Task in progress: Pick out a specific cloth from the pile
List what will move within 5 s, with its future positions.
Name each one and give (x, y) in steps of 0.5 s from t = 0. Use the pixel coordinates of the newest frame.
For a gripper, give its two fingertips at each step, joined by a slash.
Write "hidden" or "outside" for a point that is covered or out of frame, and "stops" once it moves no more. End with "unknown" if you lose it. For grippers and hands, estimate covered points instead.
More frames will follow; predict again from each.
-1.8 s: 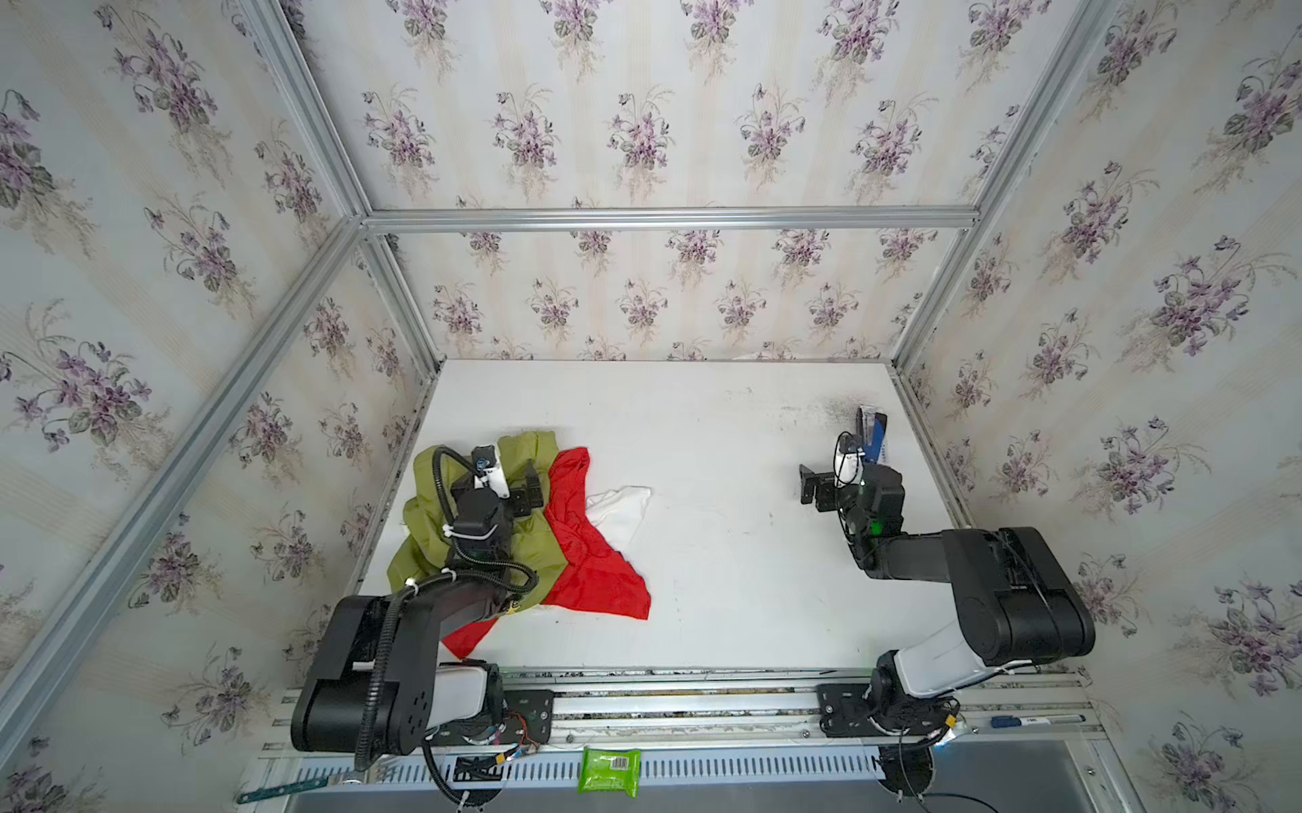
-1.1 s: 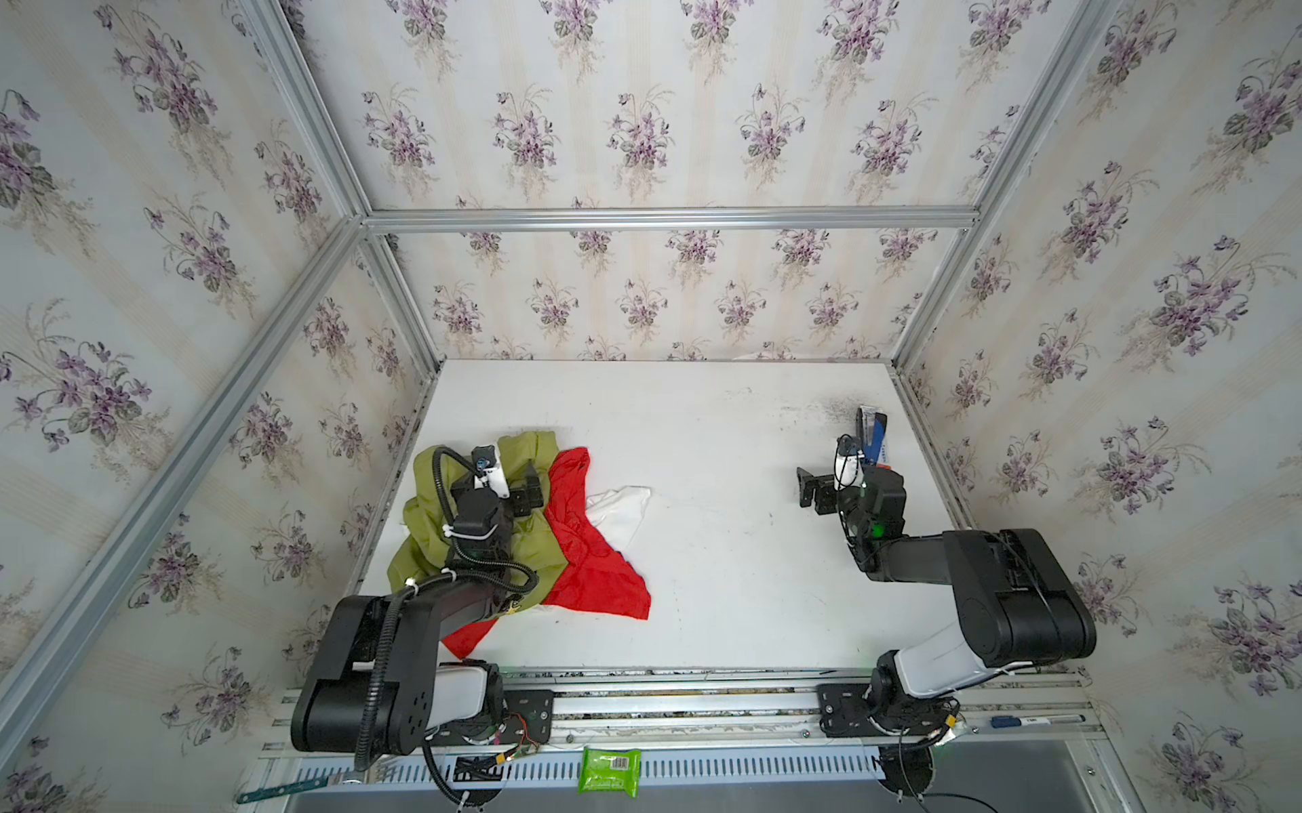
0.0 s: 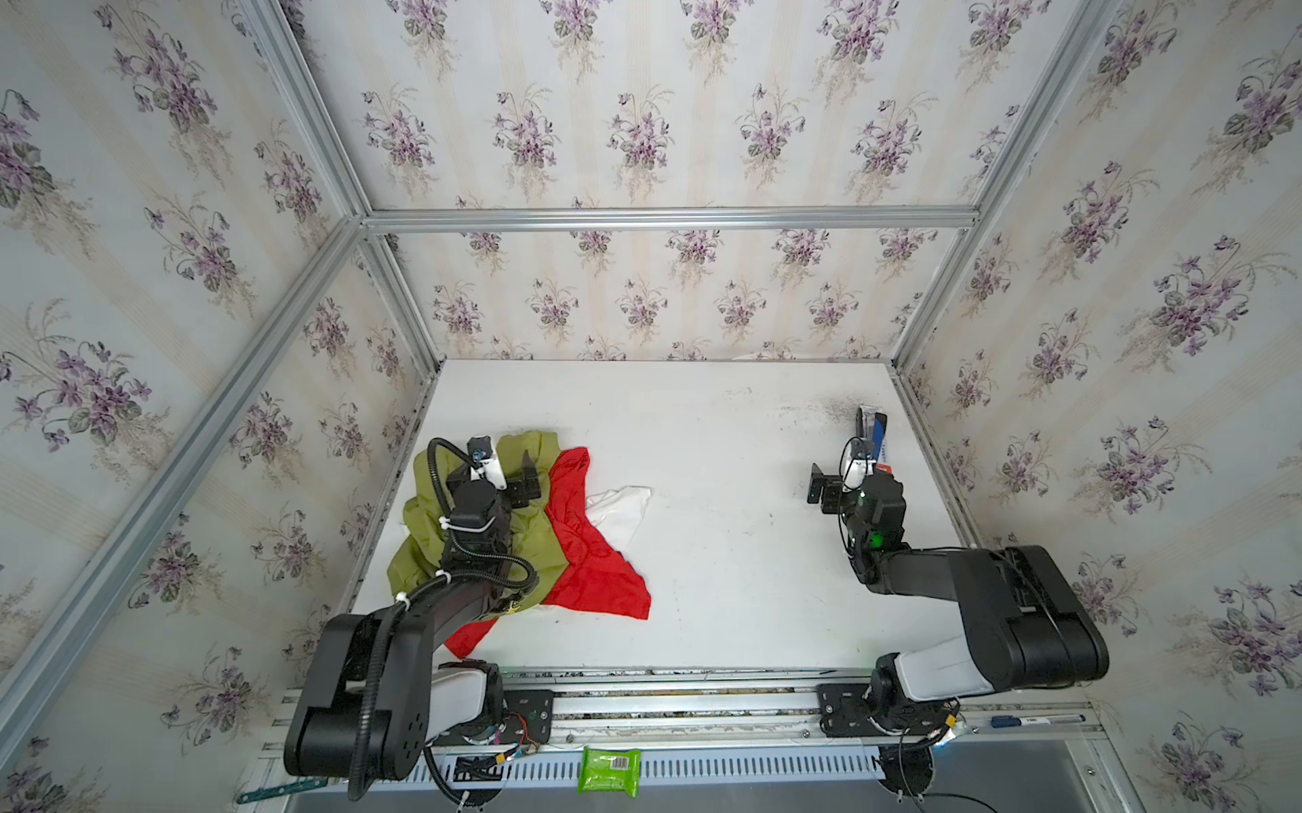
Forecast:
robot's left gripper: (474, 461)/(527, 455) (451, 445)/(507, 428) (500, 478)/(551, 460) (524, 501)/(571, 485) (526, 507)/(574, 491) (528, 507)/(576, 491) (530, 507)/(577, 492) (531, 508)/(578, 493) (532, 506)/(579, 492) (534, 498)/(582, 489) (552, 471)/(596, 467)
robot's right gripper: (812, 466)/(862, 467) (814, 433)/(866, 441) (716, 487)/(755, 475) (663, 536)/(688, 510) (638, 570)/(668, 547) (633, 578)/(662, 563) (614, 587)/(637, 572) (607, 583)/(623, 571) (610, 575)/(616, 570) (611, 557)/(612, 555) (624, 554)/(625, 552)

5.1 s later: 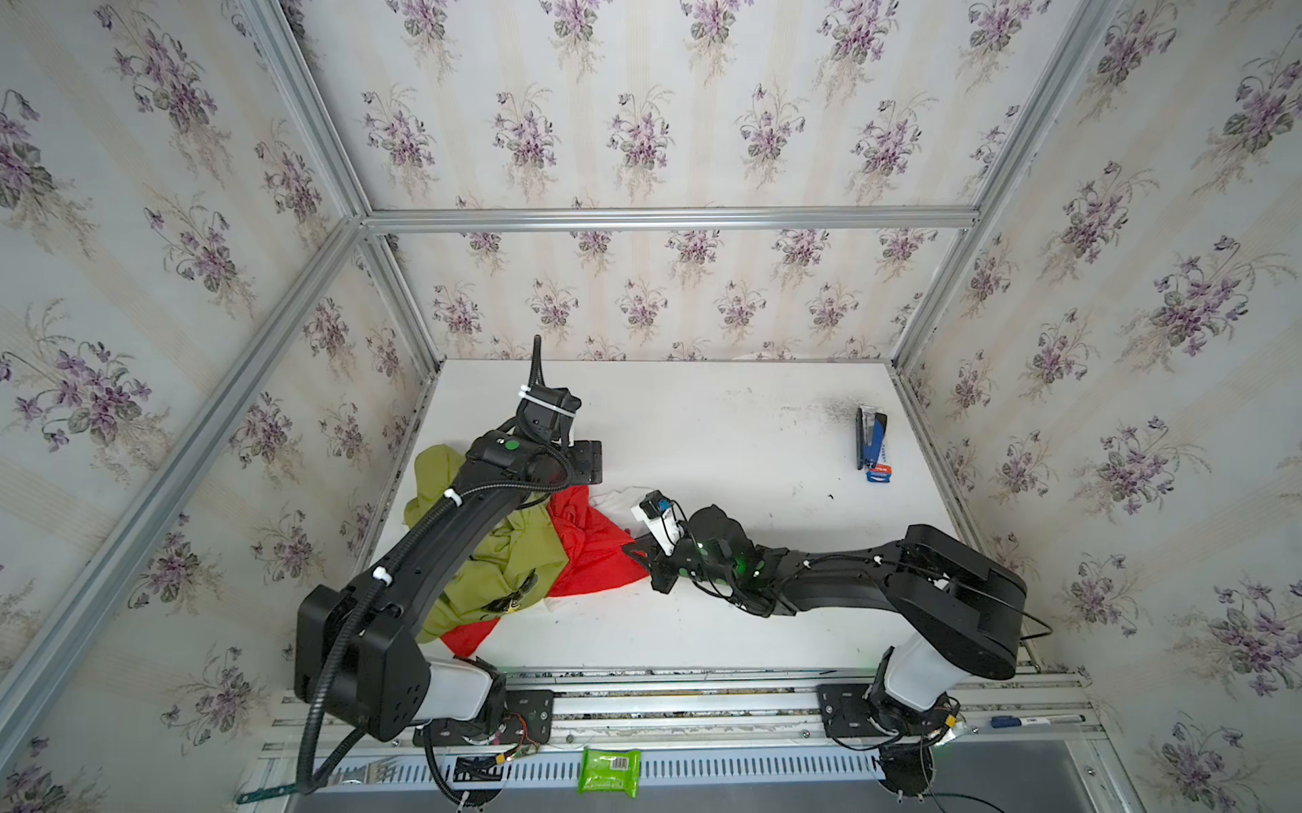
red cloth: (568, 553) (568, 553) (568, 553) (568, 553) (568, 551) (570, 545) (572, 527) (574, 508) (578, 481) (581, 473) (585, 467)
olive green cloth: (478, 533) (478, 533) (478, 533) (478, 533) (478, 533) (478, 533) (488, 524) (496, 516) stops
robot's left gripper: (558, 465)/(599, 463) (563, 460)/(600, 465) (568, 464)/(599, 471) (563, 473)/(587, 478) (568, 470)/(573, 471) (570, 456)/(572, 456) (573, 426)/(575, 426) (574, 411)/(576, 411) (579, 399)/(581, 399) (581, 393)/(583, 393) (584, 384)/(587, 384)
robot's right gripper: (623, 550)/(624, 548) (622, 554)/(623, 552) (624, 555)/(625, 553) (624, 556)/(625, 554) (624, 557)/(625, 555) (619, 554)/(621, 552) (608, 536)/(609, 533) (601, 511)/(602, 509) (599, 491)/(601, 488) (600, 481)/(602, 479) (606, 475)/(608, 472)

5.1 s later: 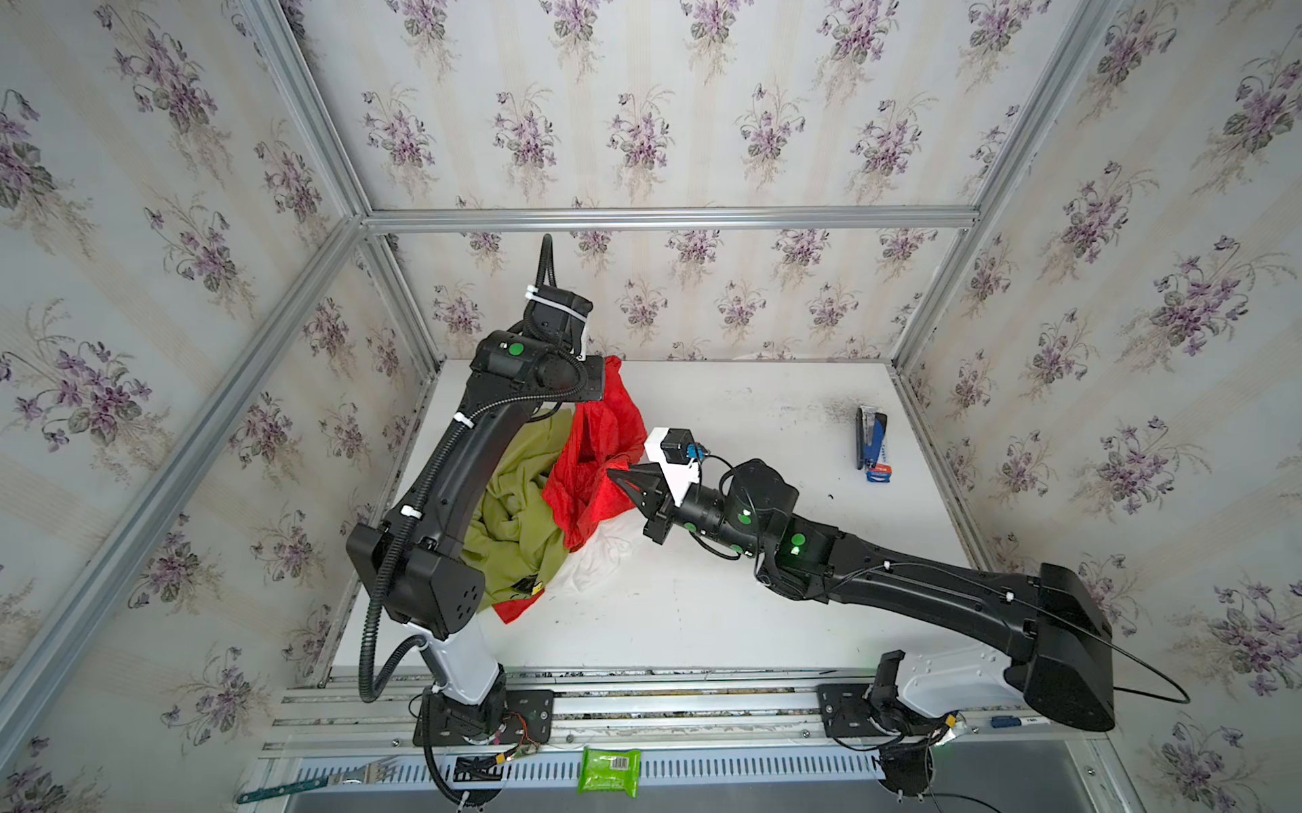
red cloth: (586, 465) (590, 459) (593, 451) (594, 445) (595, 443) (601, 438) (608, 432) (617, 429) (629, 426) (649, 423) (665, 425)
robot's left gripper: (585, 384)/(588, 384) (590, 372)/(593, 372) (594, 359)/(596, 359) (593, 351)/(596, 351) (595, 341)/(598, 341) (603, 329)/(606, 329) (608, 326)/(610, 326) (626, 328)/(628, 328) (638, 329)/(640, 329) (655, 325)/(657, 325) (677, 327)/(679, 327)
robot's right gripper: (608, 472)/(610, 470) (613, 465)/(615, 463) (617, 456)/(619, 453) (623, 447)/(625, 444) (628, 433)/(630, 430) (630, 417)/(632, 414) (635, 403)/(637, 400) (645, 388)/(648, 385) (672, 367)/(675, 365) (681, 355)/(683, 352) (702, 341)/(705, 339)

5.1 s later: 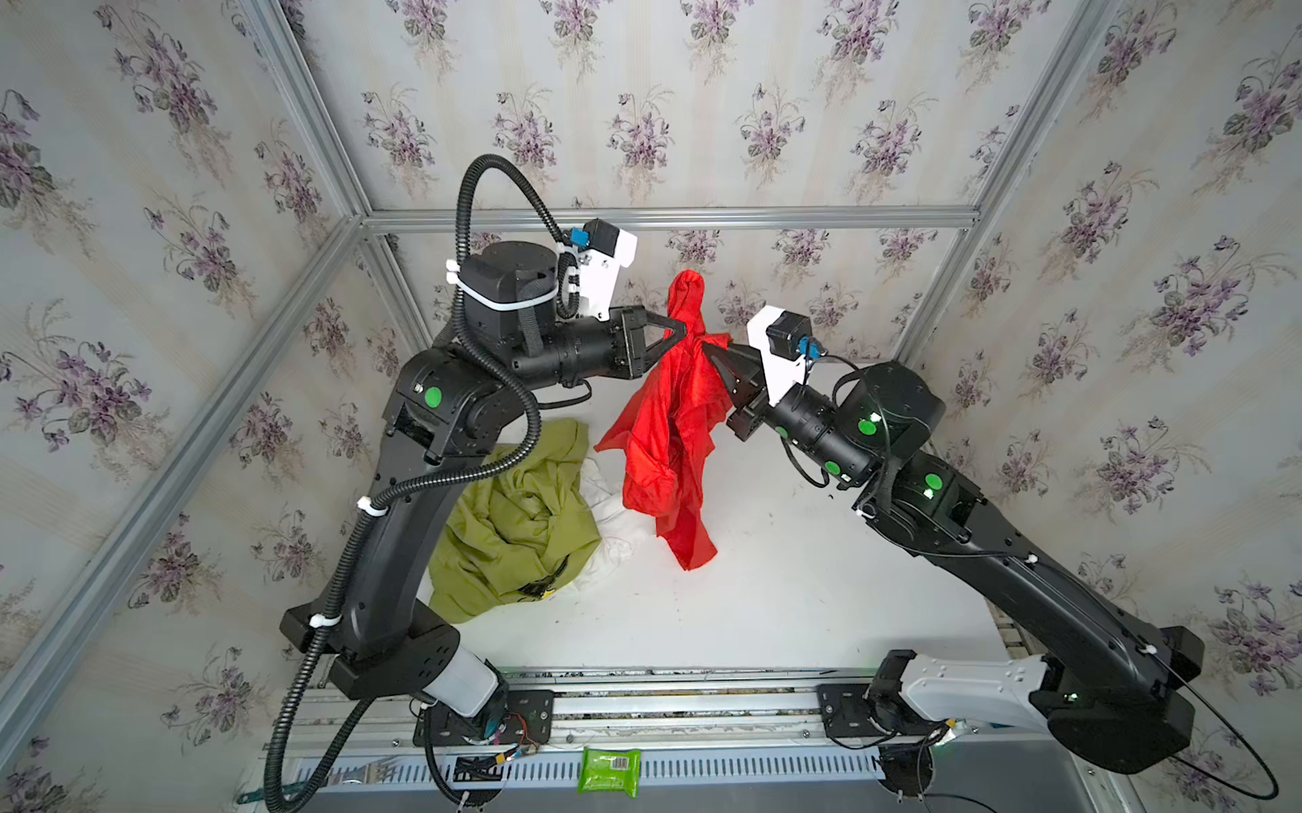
red cloth: (669, 425) (683, 430) (699, 436) (718, 445) (729, 460) (735, 474) (740, 487) (748, 493) (745, 504) (739, 520) (733, 534)
robot's left gripper: (681, 328)/(684, 328) (700, 334)/(703, 334) (719, 343)/(721, 343) (739, 358)/(741, 358) (750, 381)/(753, 381) (762, 394)/(764, 394) (777, 410)/(779, 410) (785, 416)/(787, 416) (776, 438)/(778, 438) (735, 498)/(737, 499) (709, 533)/(722, 535)
robot's right gripper: (706, 343)/(708, 340) (725, 352)/(728, 350) (753, 359)/(756, 357) (775, 373)/(777, 371) (778, 390)/(780, 388) (785, 397)/(788, 395) (793, 401)/(795, 400) (817, 403)/(820, 403) (809, 421)/(812, 420) (788, 455)/(790, 455) (751, 540)/(754, 539)

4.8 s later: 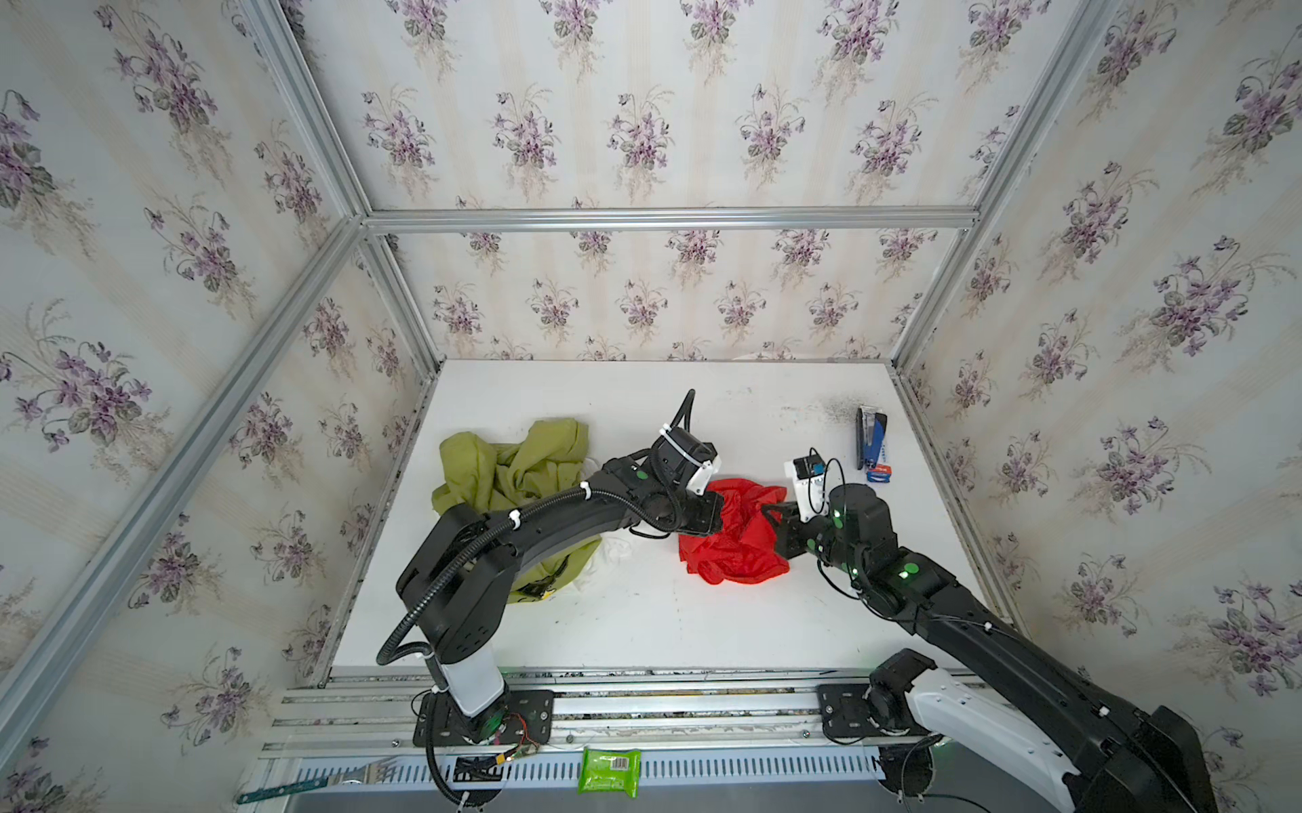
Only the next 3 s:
red cloth: (734, 533) (730, 528) (726, 516) (734, 460) (739, 448) stops
robot's left gripper: (719, 526)/(721, 527) (699, 511)/(744, 519) (679, 496)/(725, 502) (639, 479)/(686, 481) (542, 472)/(598, 475) (458, 485)/(514, 475) (465, 477)/(518, 469)
robot's right gripper: (762, 509)/(764, 508) (739, 554)/(758, 547) (713, 541)/(743, 536) (717, 467)/(750, 467) (756, 484)/(805, 475) (788, 487)/(837, 474) (809, 465)/(860, 463)

